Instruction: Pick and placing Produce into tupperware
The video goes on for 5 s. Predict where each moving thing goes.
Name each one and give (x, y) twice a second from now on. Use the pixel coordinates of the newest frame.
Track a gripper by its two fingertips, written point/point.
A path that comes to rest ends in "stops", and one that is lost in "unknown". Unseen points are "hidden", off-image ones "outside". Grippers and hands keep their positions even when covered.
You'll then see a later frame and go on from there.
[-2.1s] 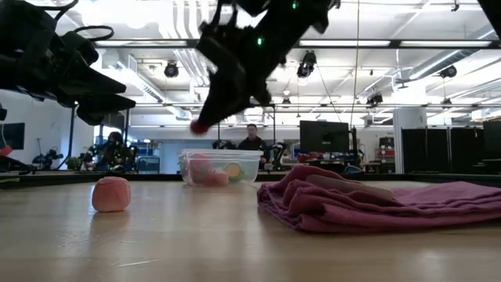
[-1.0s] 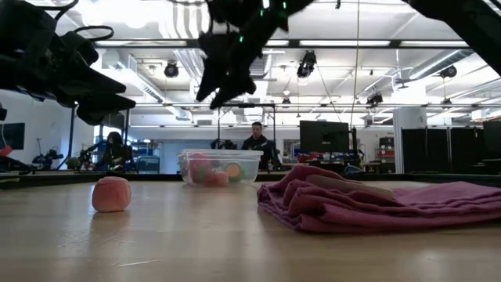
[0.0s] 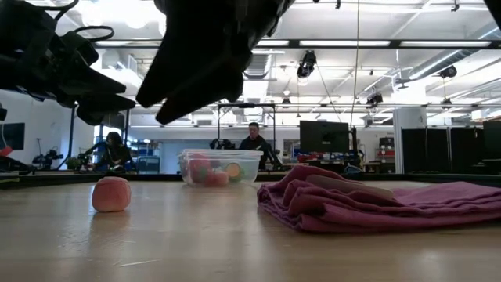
pink toy peach: (111, 194) (111, 194) (123, 193) (173, 194) (228, 196) (229, 196) (230, 196) (230, 196) (221, 180) (195, 119) (208, 113)
robot's right gripper: (143, 105)/(159, 120) (89, 154)/(116, 167) (85, 181)/(112, 183) (84, 210)/(113, 205) (191, 172)/(196, 167) (203, 173)/(203, 170) (232, 209)/(229, 198) (225, 208)/(225, 197) (224, 206)/(224, 199) (176, 102)/(186, 107) (207, 120)/(216, 121)

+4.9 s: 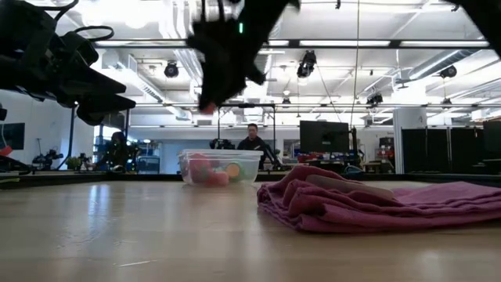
pink toy peach: (207, 106) (211, 143) (214, 166) stops
robot's left gripper: (134, 106)/(125, 93) (134, 106)/(125, 93) (134, 106)/(125, 93) (134, 106)/(125, 92) (135, 103)/(126, 92) (133, 21)/outside (142, 66)/(141, 40) (144, 65)/(145, 40) (144, 69)/(145, 44) (152, 37)/(149, 10) (159, 40)/(158, 15)
robot's right gripper: (198, 105)/(207, 106) (229, 147)/(236, 149) (211, 126)/(220, 136) (206, 94)/(204, 112) (202, 90)/(204, 112) (182, 41)/(184, 67) (186, 4)/(185, 30) outside outside outside/(314, 10) (334, 11)/(330, 40)

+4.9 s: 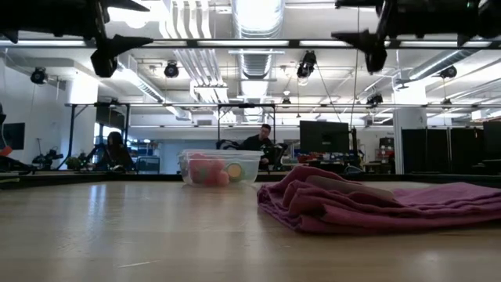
robot's left gripper: (155, 43)/(154, 18) (176, 49)/(180, 28) (161, 92)/(175, 72) (115, 121)/(131, 108) (66, 128)/(75, 122) (64, 122)/(85, 115) outside/(23, 111) outside/(7, 137) outside outside outside
robot's right gripper: (331, 2)/(328, 30) (347, 30)/(343, 56) (362, 63)/(359, 87) (359, 77)/(359, 98) (359, 78)/(359, 98) (358, 80)/(359, 100) (358, 82)/(359, 102) stops

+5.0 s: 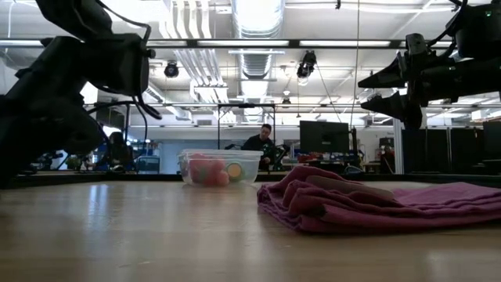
red toy fruit with green end: hidden hidden (2, 191) (36, 175) (163, 135) (222, 147) (233, 164) (233, 167) (233, 167) (233, 167) (235, 171)
robot's left gripper: outside outside outside (12, 170)/(29, 166) (172, 131)/(181, 125) (221, 135)/(230, 128) (210, 114)/(224, 101) (187, 45)/(192, 20) (166, 43)/(157, 11) (145, 98)/(135, 66) (132, 133)/(128, 101)

